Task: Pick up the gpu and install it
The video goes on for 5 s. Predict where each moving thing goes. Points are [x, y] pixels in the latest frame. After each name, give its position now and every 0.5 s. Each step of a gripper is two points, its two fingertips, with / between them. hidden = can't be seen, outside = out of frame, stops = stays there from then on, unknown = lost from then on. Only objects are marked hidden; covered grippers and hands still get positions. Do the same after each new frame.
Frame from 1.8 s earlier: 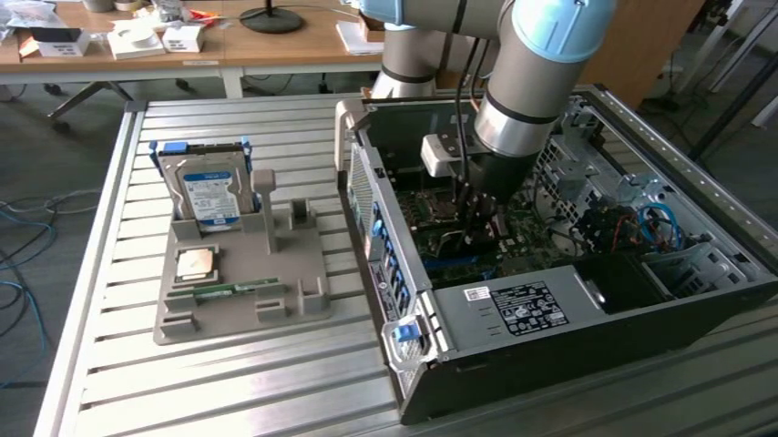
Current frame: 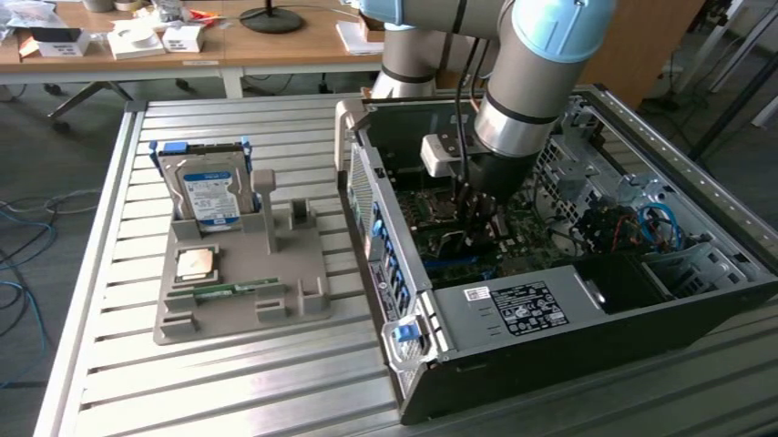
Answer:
gripper: [459, 236]/[465, 250] [459, 234]/[466, 248] [461, 228]/[468, 242] [464, 221]/[470, 235] [465, 216]/[472, 230] [468, 209]/[475, 223] [470, 203]/[477, 217] [472, 197]/[479, 212] stops

